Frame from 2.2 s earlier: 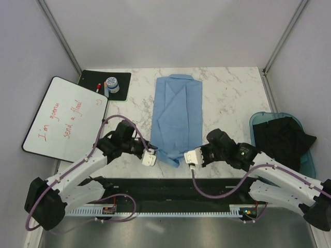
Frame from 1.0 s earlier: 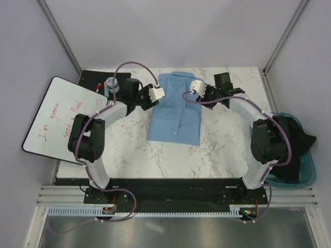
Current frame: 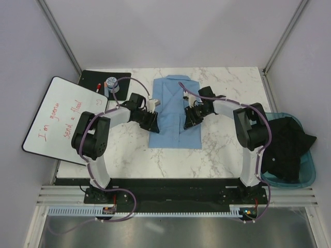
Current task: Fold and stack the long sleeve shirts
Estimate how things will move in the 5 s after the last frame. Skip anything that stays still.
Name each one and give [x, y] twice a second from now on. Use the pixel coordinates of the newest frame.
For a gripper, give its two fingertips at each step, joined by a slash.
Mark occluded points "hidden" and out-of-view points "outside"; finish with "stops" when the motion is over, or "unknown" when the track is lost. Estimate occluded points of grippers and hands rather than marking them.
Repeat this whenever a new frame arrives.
light blue long sleeve shirt: [176, 113] [176, 123] [177, 122] [178, 122] [178, 123] [178, 126] [179, 143] [180, 150] [181, 145] [179, 139] [179, 138]
robot's left gripper: [156, 130]/[159, 132] [159, 131]/[161, 132] [157, 128]/[160, 128] [162, 135]/[165, 146] [169, 151]/[169, 164] [174, 156]/[174, 156] [173, 179]/[173, 179] [175, 171]/[175, 171] [182, 131]/[182, 131] [179, 120]/[179, 120] [181, 119]/[181, 119]
robot's right gripper: [184, 129]/[186, 128] [184, 130]/[186, 129] [186, 129]/[188, 129] [178, 124]/[179, 123] [174, 137]/[175, 137] [173, 139]/[174, 139] [173, 107]/[175, 104] [182, 119]/[183, 118] [181, 124]/[182, 123] stops

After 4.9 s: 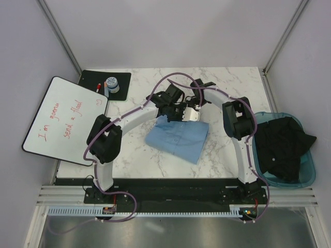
light blue long sleeve shirt: [178, 138] [179, 138] [174, 133] [172, 131] stops
robot's left gripper: [181, 119]/[181, 119] [183, 117]/[183, 117] [176, 114]/[176, 116] [166, 109]/[167, 118] stops
robot's right gripper: [182, 125]/[182, 125] [182, 125]/[182, 124] [180, 105]/[183, 101] [205, 114]/[206, 114] [200, 129]/[201, 130] [197, 133]/[198, 133] [197, 136]/[198, 137] [198, 138]/[199, 139] [195, 134]/[196, 135] stops

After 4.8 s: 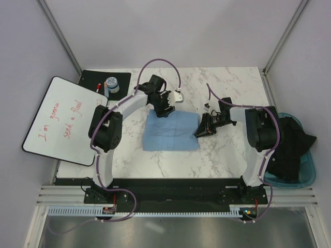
robot's left gripper: [166, 107]/[167, 117] [161, 106]/[163, 116] [142, 112]/[150, 116] [146, 120]/[152, 122] [151, 123]/[151, 123] [150, 122]/[150, 122] [148, 124]/[152, 125] [151, 98]/[157, 105] [154, 112]/[156, 113] [151, 109]/[155, 113] [170, 94]/[174, 101]
robot's right gripper: [194, 135]/[196, 136] [195, 136]/[195, 136] [196, 138]/[196, 138] [196, 138]/[196, 138] [197, 138]/[197, 138] [199, 140]/[199, 140] [195, 141]/[195, 141] [194, 131]/[194, 131] [195, 132]/[195, 132] [198, 135]/[199, 135] [197, 132]/[199, 132]

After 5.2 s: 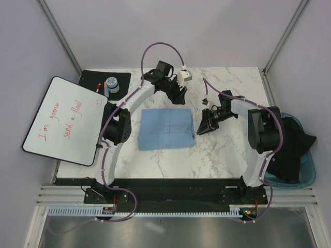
robot's left gripper: [180, 96]/[184, 103] [186, 104]/[189, 111] [186, 104]/[189, 111] [187, 105]/[190, 112] [189, 110]/[189, 110] [189, 109]/[189, 109] [187, 109]/[190, 114] [190, 109]/[190, 109] [189, 108]/[190, 110] [152, 102]/[158, 105] [145, 128]/[152, 129]
robot's right gripper: [197, 133]/[199, 134] [195, 133]/[197, 134] [192, 135]/[194, 136] [192, 136]/[192, 136] [192, 137]/[192, 137] [191, 138]/[191, 138] [191, 139]/[191, 139] [191, 140]/[191, 140] [192, 144]/[192, 144] [198, 138]/[203, 140] [191, 125]/[197, 128]

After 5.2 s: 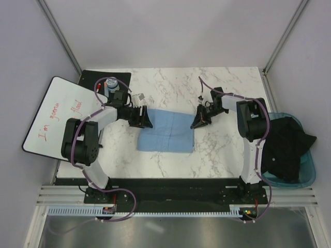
light blue long sleeve shirt: [168, 131] [168, 128] [169, 126] [170, 126] [171, 129] [174, 129] [177, 132] [176, 137] [180, 137] stops
robot's left gripper: [145, 127]/[152, 127] [145, 115]/[151, 115] [162, 135]/[167, 134] [157, 142]/[161, 139] [163, 106]/[167, 106] [154, 126]/[158, 123] [140, 122]/[145, 119] [130, 127]/[138, 123] [144, 141]/[150, 138] [157, 138]/[161, 134] [162, 137]/[164, 134]
robot's right gripper: [192, 128]/[192, 128] [192, 109]/[200, 113] [171, 131]/[176, 132] [179, 140]/[183, 145] [174, 111]/[178, 111] [172, 113]/[177, 113] [166, 122]/[169, 119] [162, 146]/[163, 143] [181, 144]/[181, 140] [189, 135]/[191, 133] [189, 135]/[191, 133]

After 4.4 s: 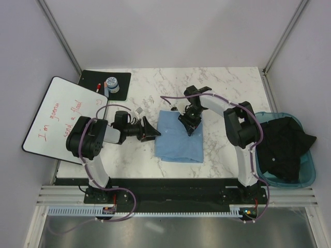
light blue long sleeve shirt: [179, 137] [179, 137] [177, 134] [148, 94] [143, 91] [160, 123] [160, 123] [158, 125] [161, 144] [161, 148] [162, 146]
robot's left gripper: [156, 138]/[160, 134] [161, 137]/[164, 134] [159, 131]/[159, 131] [138, 93]/[138, 93] [153, 111]/[153, 111] [173, 133]/[178, 142] [150, 113]/[155, 116] [152, 137]/[155, 140] [158, 121]/[163, 126] [149, 118]/[153, 121] [148, 121]/[148, 121]
robot's right gripper: [189, 135]/[191, 133] [189, 135]/[191, 133] [186, 134]/[189, 132] [196, 127]/[199, 125] [202, 133]/[205, 132] [203, 139]/[207, 139] [193, 135]/[196, 135] [183, 120]/[184, 120] [183, 106]/[187, 106] [187, 139]/[191, 137] [188, 117]/[188, 117]

